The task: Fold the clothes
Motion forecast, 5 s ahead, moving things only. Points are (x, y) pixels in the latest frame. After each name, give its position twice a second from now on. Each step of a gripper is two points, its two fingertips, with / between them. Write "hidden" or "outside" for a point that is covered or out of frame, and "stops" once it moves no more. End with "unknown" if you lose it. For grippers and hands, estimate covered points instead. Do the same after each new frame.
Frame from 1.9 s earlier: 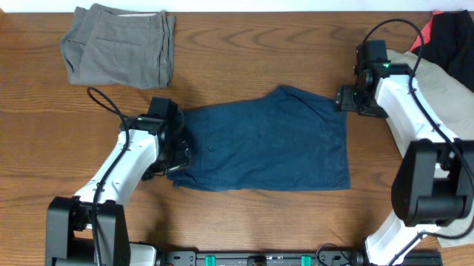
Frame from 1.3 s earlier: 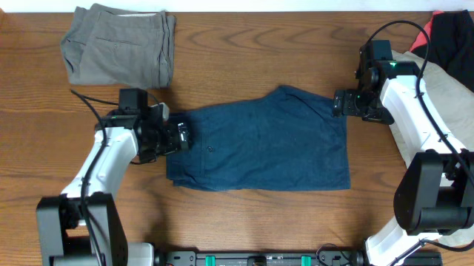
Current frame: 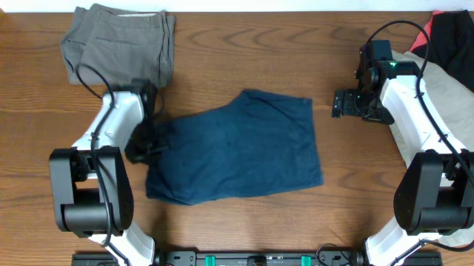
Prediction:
navy blue shorts: (237, 149) (216, 145) (235, 148) (243, 149) (243, 148) (241, 147) (237, 145) (222, 137) (223, 138) (237, 140) (247, 144)
robot's left gripper: (153, 163)/(154, 163) (150, 126)/(151, 126) (216, 124)/(217, 124) (237, 132)/(238, 132) (214, 133)/(215, 133) (195, 125)/(196, 125) (182, 121)/(183, 121) (161, 118)/(162, 118) (185, 117)/(186, 117) (221, 118)/(222, 118) (239, 137)/(240, 137)

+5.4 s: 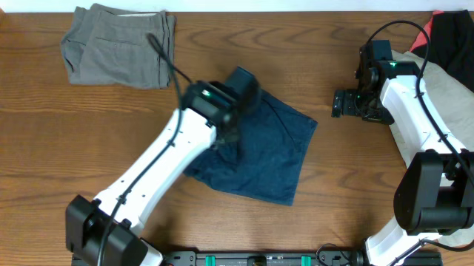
navy blue shorts: (253, 146) (208, 139) (195, 139) (193, 139) (197, 139) (206, 140) (206, 139) (207, 138) (208, 138) (208, 139) (212, 143)
robot's left gripper: (209, 135)/(210, 135) (146, 135)/(147, 135) (137, 137)/(138, 137) (137, 140)/(138, 140) (146, 135)/(147, 134) (190, 125)/(191, 125) (211, 124)/(212, 124) (208, 128)/(229, 126) (176, 135)/(194, 132) (174, 156)/(184, 154) (176, 174)/(185, 172)
robot's right gripper: (337, 113)/(374, 118) (319, 107)/(351, 114) (270, 117)/(277, 117) (248, 128)/(251, 128) (243, 131)/(244, 131) (240, 133)/(242, 133) (243, 134)/(246, 134) (267, 129)/(274, 132) (270, 115)/(288, 118) (237, 140)/(243, 139) (238, 159)/(238, 159)

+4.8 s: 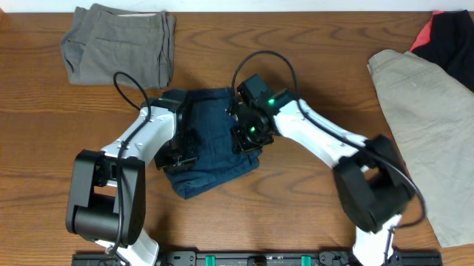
navy blue shorts: (209, 140) (218, 149) (227, 153) (228, 154) (228, 154) (228, 154) (228, 154) (228, 154) (228, 154) (225, 152) (206, 115)
robot's left gripper: (176, 172)/(186, 169) (177, 185)/(178, 185) (173, 160)/(174, 160) (186, 135)/(186, 135) (187, 146)/(188, 146) (175, 149)/(176, 149) (157, 167)/(192, 155) (175, 184)/(205, 170) (194, 181)/(214, 169) (195, 175)/(195, 174) (179, 120)/(180, 120)
robot's right gripper: (235, 152)/(235, 152) (249, 165)/(249, 165) (250, 146)/(264, 145) (230, 113)/(243, 109) (244, 121)/(246, 121) (271, 118)/(271, 118) (322, 74)/(356, 84) (356, 80)/(390, 95) stops

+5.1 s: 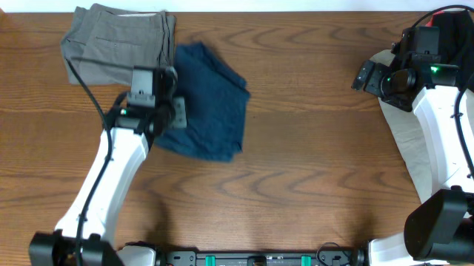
navy blue shorts: (201, 106) (169, 63) (150, 51) (133, 42) (127, 46) (122, 49) stops
robot's left gripper: (176, 104)/(177, 104) (145, 62)/(146, 62) (125, 30)/(126, 30) (106, 30)/(107, 30) (94, 38)/(96, 38) (62, 47)/(99, 43) (80, 51)/(115, 44) (82, 78)/(111, 71) (77, 1)/outside (120, 51)/(146, 46) (102, 34)/(139, 28)

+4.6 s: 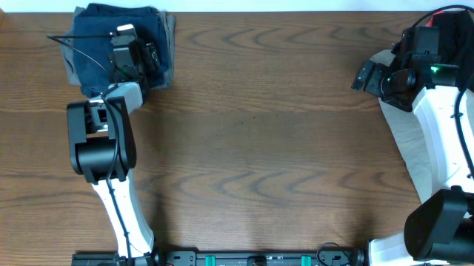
robot's left gripper: (119, 51)/(147, 45) (101, 41)/(140, 35) (131, 131)/(172, 121) (142, 174)/(183, 168) (147, 158)/(187, 151) (143, 163)/(178, 158) (142, 148)/(177, 149) (128, 151)/(163, 147) stops
robot's right gripper: (356, 80)/(390, 95) (356, 80)/(390, 95) (356, 80)/(390, 95) (356, 80)/(390, 95) (356, 80)/(390, 95) (356, 80)/(390, 96) (356, 80)/(390, 96) (356, 80)/(390, 96) (356, 80)/(390, 96) (356, 80)/(390, 96) (365, 71)/(402, 87)

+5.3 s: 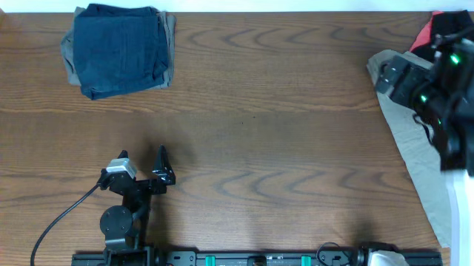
robot's right gripper: (384, 65)/(426, 82) (402, 108)/(449, 122) (370, 136)/(410, 139) (359, 138)/(398, 138) (345, 148)/(385, 147) stops

